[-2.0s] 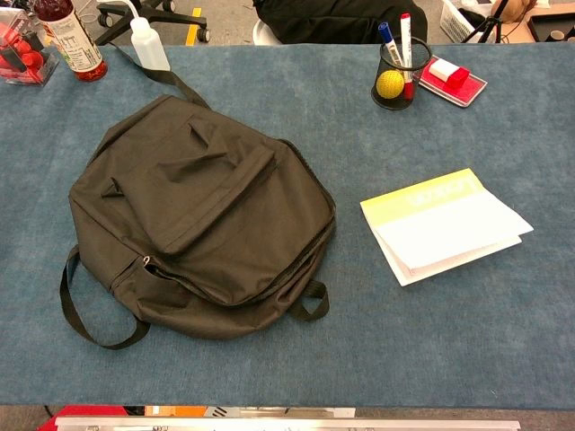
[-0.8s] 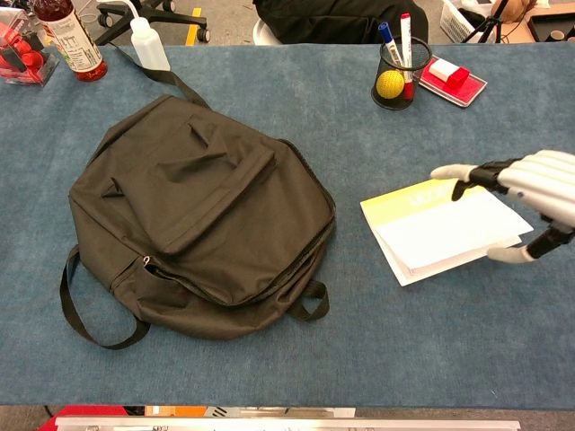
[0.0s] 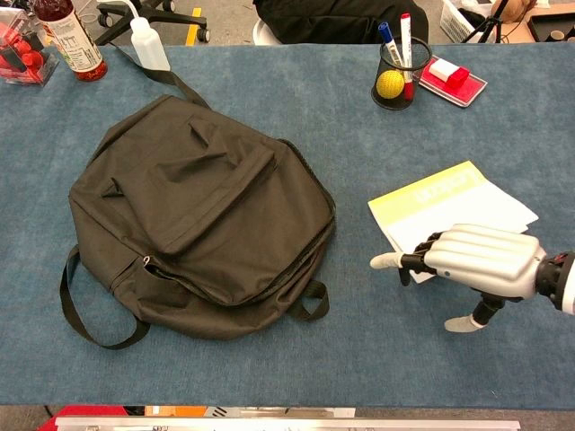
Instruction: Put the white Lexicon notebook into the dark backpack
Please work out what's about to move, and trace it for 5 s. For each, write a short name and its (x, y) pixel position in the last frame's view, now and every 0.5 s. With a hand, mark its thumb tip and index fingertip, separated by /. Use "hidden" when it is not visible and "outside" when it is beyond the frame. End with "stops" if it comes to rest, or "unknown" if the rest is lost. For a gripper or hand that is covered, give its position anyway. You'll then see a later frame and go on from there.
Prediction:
white and yellow Lexicon notebook: (448, 221) (471, 198) (471, 198) (471, 198) (471, 198) (409, 193) (395, 194) (395, 194) (395, 194) (397, 190) (397, 189)
right robot hand: (447, 325)/(373, 263) (497, 283)/(434, 209) (556, 218)/(504, 142) (568, 192)/(526, 128) (546, 197)/(509, 138) (469, 181)/(430, 124) (479, 181)/(434, 123) (435, 242)/(366, 184) (397, 296)/(321, 250) (438, 281)/(369, 228) (417, 304)/(342, 253)

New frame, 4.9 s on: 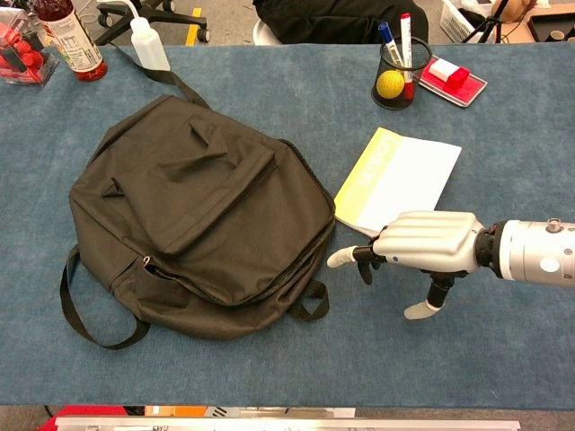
white and yellow Lexicon notebook: (397, 189) (397, 187) (397, 187) (397, 187) (397, 187) (403, 190) (441, 190) (441, 190) (441, 190) (423, 204) (417, 211)
right robot hand: (407, 313)/(330, 263) (454, 267)/(390, 212) (465, 206)/(412, 143) (403, 210)/(351, 155) (358, 211)/(308, 162) (367, 234)/(313, 189) (459, 250)/(393, 201) (503, 186)/(448, 125) (527, 171)/(487, 117) (463, 182)/(419, 131) (468, 174)/(412, 114)

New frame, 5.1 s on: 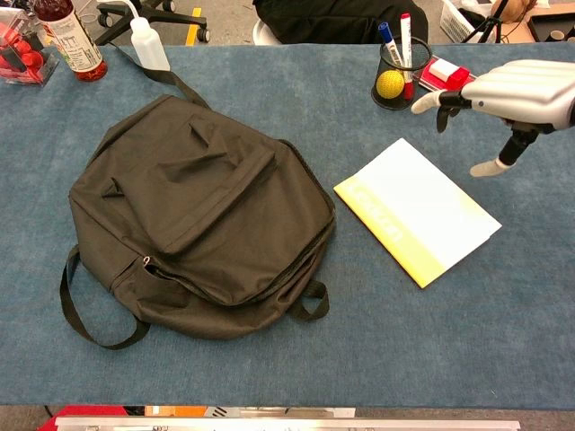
white and yellow Lexicon notebook: (416, 212) (416, 212) (416, 212) (419, 204) (422, 184) (422, 184) (422, 184) (422, 184) (422, 184) (421, 178) (419, 176)
right robot hand: (473, 171)/(414, 110) (447, 295)/(363, 245) (452, 310)/(372, 265) (473, 302)/(395, 259) (502, 259)/(434, 212) (496, 238)/(435, 186) (506, 267)/(434, 219) (509, 264)/(439, 220) (502, 277)/(429, 233) (511, 261)/(441, 217) (508, 234)/(445, 184)

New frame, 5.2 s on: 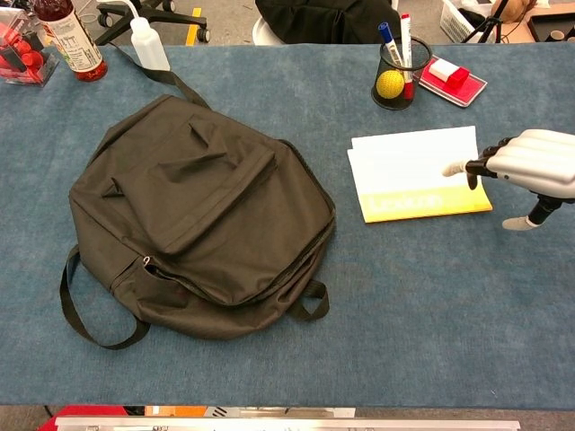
white and yellow Lexicon notebook: (419, 175) (418, 177) (417, 180) (415, 179) (411, 175) (395, 163) (392, 152) (395, 148) (414, 129) (427, 112) (434, 106)
left robot hand: outside outside outside outside outside outside outside outside outside (31, 271)/(87, 216) (92, 280)/(151, 233)
right robot hand: (505, 224)/(445, 172) (491, 220)/(434, 171) (481, 217)/(426, 168) (476, 213)/(421, 166) (468, 207)/(418, 164) (455, 183)/(421, 158) (449, 156)/(436, 145) (452, 145)/(443, 134) (468, 117)/(460, 100) (482, 97)/(474, 80) (489, 91)/(481, 74)

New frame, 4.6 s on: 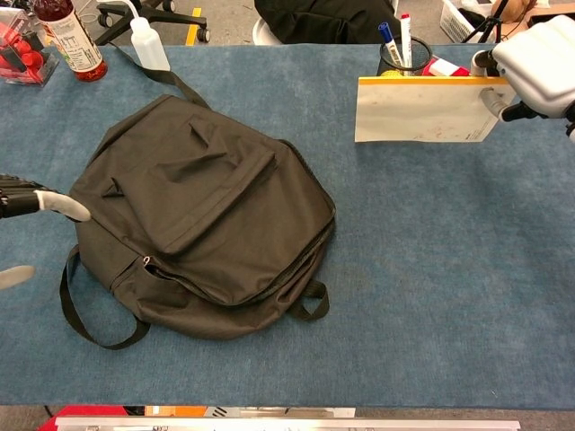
white and yellow Lexicon notebook: (429, 109) (435, 105) (436, 104) (437, 106) (438, 108) (440, 106) (438, 99) (422, 93) (409, 125) (389, 174) (356, 214)
dark backpack: (202, 218) (202, 218) (202, 218) (202, 218) (202, 218) (203, 218) (203, 218) (203, 216) (203, 209) (202, 199) (201, 195)
left robot hand: (31, 271)/(87, 216) (114, 283)/(174, 239) (173, 291)/(238, 249) (191, 295)/(257, 251) (198, 299)/(260, 249) (217, 296)/(275, 242) (234, 260)/(258, 221) (231, 206)/(234, 166) (212, 165)/(205, 117) (200, 146)/(188, 94) (193, 140)/(178, 87)
right robot hand: (485, 93)/(477, 76) (490, 90)/(483, 73) (492, 89)/(485, 72) (493, 91)/(486, 73) (496, 93)/(489, 75) (498, 92)/(491, 75) (498, 87)/(491, 68) (483, 86)/(478, 63) (476, 120)/(470, 95) (462, 168)/(455, 142) (428, 204)/(422, 181)

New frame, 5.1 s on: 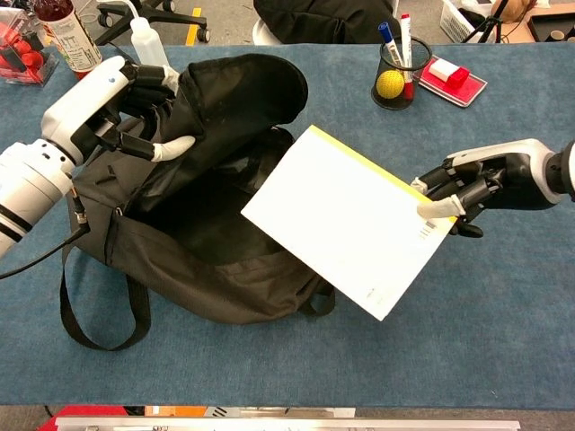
white and yellow Lexicon notebook: (349, 222) (296, 203) (290, 189) (266, 204) (253, 198) (240, 191) (226, 184) (226, 180) (234, 182) (242, 191) (244, 189)
dark backpack: (201, 195) (202, 198) (203, 203) (203, 204) (203, 206) stops
left robot hand: (192, 140)/(177, 86) (191, 154)/(180, 101) (190, 163)/(182, 111) (192, 166)/(184, 115) (193, 170)/(186, 121) (192, 174)/(186, 126) stops
right robot hand: (420, 210)/(414, 189) (362, 193)/(363, 182) (356, 188)/(359, 179) (324, 205)/(329, 195) (305, 200)/(313, 193) (285, 191)/(294, 185) (271, 182)/(280, 177) (276, 176)/(285, 167) (295, 173)/(293, 159) (313, 224)/(299, 182) (325, 227)/(297, 169)

